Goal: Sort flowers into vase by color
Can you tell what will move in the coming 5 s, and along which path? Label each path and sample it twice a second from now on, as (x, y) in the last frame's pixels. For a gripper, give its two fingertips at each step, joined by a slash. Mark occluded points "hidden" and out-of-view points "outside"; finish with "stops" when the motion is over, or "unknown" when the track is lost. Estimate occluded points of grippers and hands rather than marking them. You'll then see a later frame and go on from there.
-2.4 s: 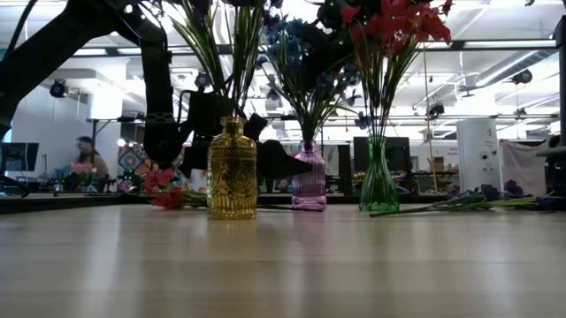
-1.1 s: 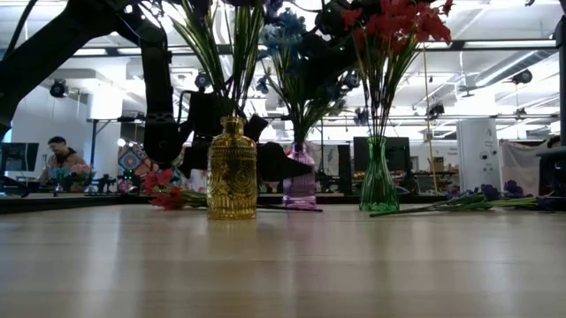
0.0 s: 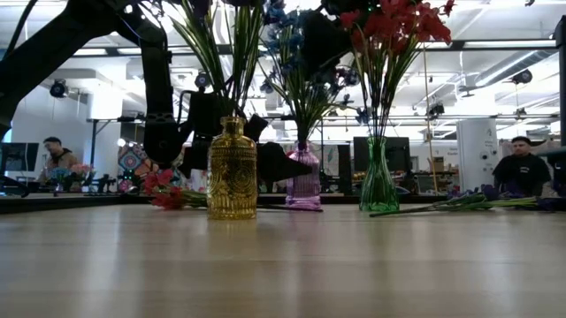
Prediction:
robot's right gripper: (288, 73)/(291, 81) (290, 73)/(291, 77) (292, 77)/(292, 77) (293, 78)/(293, 78) (290, 89)/(290, 89) (290, 90)/(290, 90) (291, 76)/(293, 82) (291, 73)/(292, 76) (293, 75)/(293, 76) (290, 90)/(290, 90) (289, 98)/(289, 98)

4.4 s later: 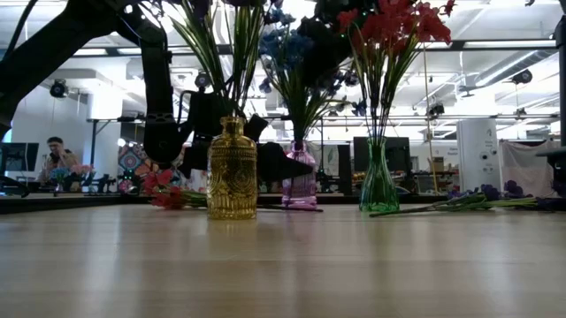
robot's left gripper: (299, 170)/(312, 172) (299, 170)/(312, 172) (299, 170)/(312, 172) (299, 170)/(312, 172) (299, 166)/(312, 167) (300, 158)/(313, 157) (296, 162)/(308, 163) (284, 163)/(294, 167) (281, 154)/(289, 155) (266, 151)/(271, 154) (241, 146)/(242, 147)
robot's right gripper: (291, 89)/(291, 89) (289, 98)/(289, 98) (291, 91)/(291, 92) (296, 82)/(299, 88) (302, 67)/(305, 74) (306, 50)/(310, 58) (312, 40)/(316, 47) (312, 25)/(317, 32) (316, 22)/(321, 28) (318, 16)/(323, 22) outside/(338, 5)

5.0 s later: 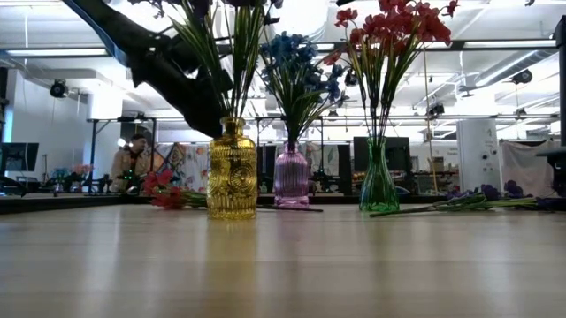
robot's left gripper: (241, 146)/(242, 147) (205, 106)/(209, 107) (202, 43)/(204, 31) outside outside outside (424, 46)/(459, 46) (427, 117)/(456, 132) (414, 147)/(451, 165) (406, 156)/(445, 176) (405, 163)/(444, 184)
robot's right gripper: outside/(338, 5) outside outside outside outside outside outside outside outside outside outside

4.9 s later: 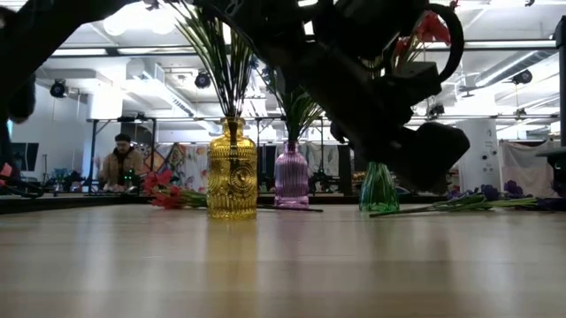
robot's left gripper: (404, 165)/(443, 188) (400, 163)/(439, 181) (402, 162)/(442, 177) (414, 131)/(456, 144) (435, 86)/(479, 95) (408, 25)/(444, 27) (339, 11)/(356, 26) outside outside outside outside
robot's right gripper: outside outside outside outside outside outside (559, 76)/(533, 85) (468, 131)/(455, 130) (466, 162)/(449, 155) (433, 195)/(420, 184) (432, 217)/(416, 204)

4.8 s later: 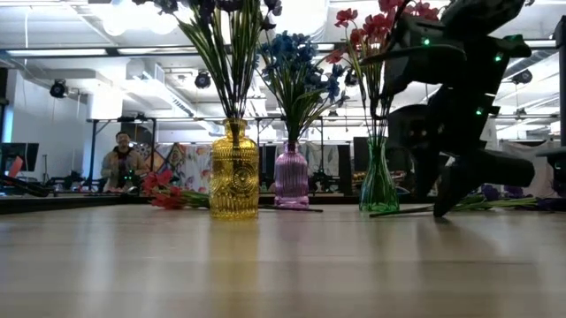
purple flower bunch: (487, 201) (487, 201) (487, 201) (487, 201) (488, 201) (502, 201) stops
robot's right gripper: (437, 217)/(421, 203) (422, 212)/(408, 200) (421, 212)/(412, 206) (424, 215)/(412, 208) (421, 215)/(418, 213) (443, 216)/(443, 216) (406, 184)/(405, 183) (414, 219)/(399, 210) (412, 222)/(406, 219) (396, 206)/(391, 203) (398, 210)/(388, 206)

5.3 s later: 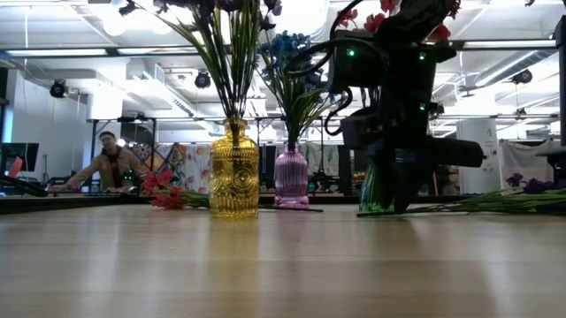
purple flower bunch: (501, 201) (501, 202) (498, 201) (479, 198) (464, 200) (465, 211) stops
robot's left gripper: (188, 5)/outside (163, 0)/outside (169, 3)/outside (173, 8)/outside (176, 3)/outside outside (323, 25)/outside (368, 77)/(415, 64) (378, 175)/(427, 199) (387, 212)/(427, 232) (387, 240)/(398, 244)
robot's right gripper: (396, 213)/(386, 209) (400, 226)/(392, 222) (396, 219)/(395, 219) (323, 137)/(322, 137) (282, 132)/(279, 133) (370, 106)/(352, 105) (461, 40)/(427, 47) (487, 3)/(445, 16) (478, 9)/(443, 23) (475, 2)/(440, 19) outside/(439, 15)

